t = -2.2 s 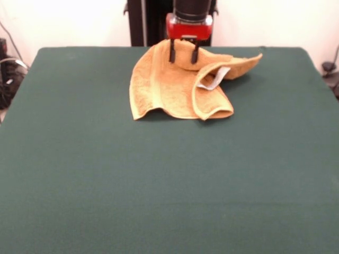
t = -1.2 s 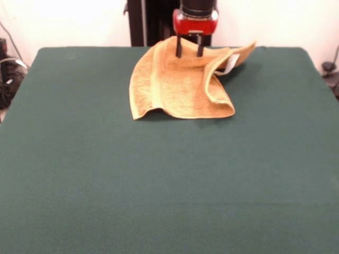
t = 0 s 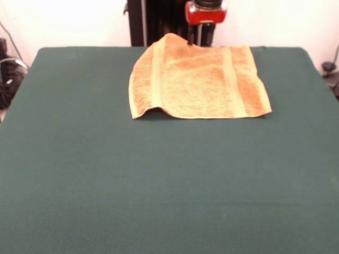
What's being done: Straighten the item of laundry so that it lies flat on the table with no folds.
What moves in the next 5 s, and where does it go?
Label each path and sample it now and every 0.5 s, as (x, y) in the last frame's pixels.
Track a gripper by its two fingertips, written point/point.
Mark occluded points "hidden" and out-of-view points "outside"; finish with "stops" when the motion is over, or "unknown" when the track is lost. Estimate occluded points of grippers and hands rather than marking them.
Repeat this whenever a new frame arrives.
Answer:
gripper: (211, 45)/(197, 46) (210, 45)/(196, 45) (204, 48)/(190, 48) (196, 54)/(181, 54) (195, 57)/(180, 57) (196, 58)/(181, 58) (200, 59)/(186, 59) stops

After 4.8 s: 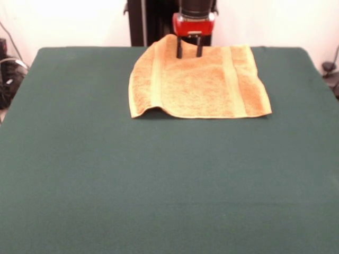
gripper: (200, 59)/(185, 59) (199, 58)/(185, 59) (194, 56)/(180, 58) (192, 55)/(178, 57) (192, 55)/(177, 57) (192, 55)/(178, 57) (192, 46)/(177, 47) (187, 49)/(172, 49) (185, 53)/(171, 53) (185, 51)/(170, 51) (182, 37)/(166, 36)

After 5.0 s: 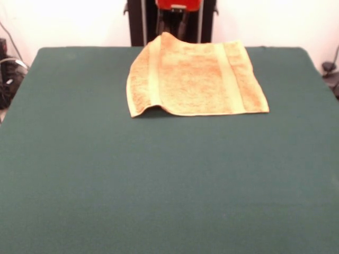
gripper: (182, 37)/(166, 36) (179, 26)/(162, 24) (179, 26)/(162, 24) (179, 25)/(162, 23) (182, 21)/(166, 19) (185, 9)/(170, 8) (187, 7)/(172, 6) (188, 15)/(172, 14) (185, 22)/(169, 21) (184, 19)/(168, 18) (183, 7)/(166, 5)

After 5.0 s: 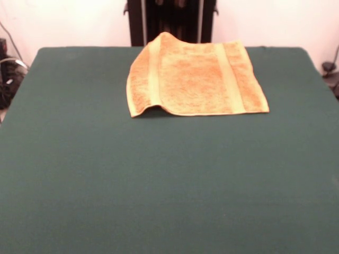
gripper: (183, 7)/(166, 5) (184, 3)/(167, 1) (185, 2)/outside (188, 5)/(171, 3) (187, 13)/(169, 11) (184, 31)/(165, 29) (181, 41)/(161, 39) (185, 52)/(163, 50) (177, 62)/(155, 59) (157, 66)/(134, 63) (152, 71)/(129, 67)

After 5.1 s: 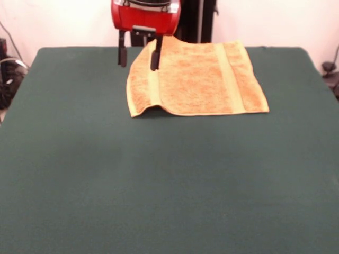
gripper: (156, 72)/(132, 69) (155, 68)/(132, 65) (165, 71)/(141, 69) (187, 74)/(163, 72) (201, 80)/(177, 78) (208, 79)/(184, 78) (230, 78)/(205, 77) (233, 78)/(208, 77) (221, 70)/(195, 68) (208, 54)/(184, 53) (207, 52)/(182, 50)

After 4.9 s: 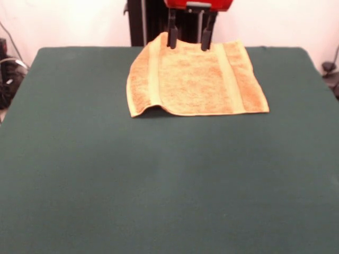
gripper: (207, 52)/(182, 51) (210, 52)/(185, 51) (227, 59)/(203, 58) (233, 63)/(210, 62) (229, 63)/(205, 63) (225, 64)/(201, 63) (225, 65)/(201, 64) (215, 78)/(192, 77) (203, 100)/(182, 98) (198, 105)/(179, 104) (192, 105)/(174, 104)

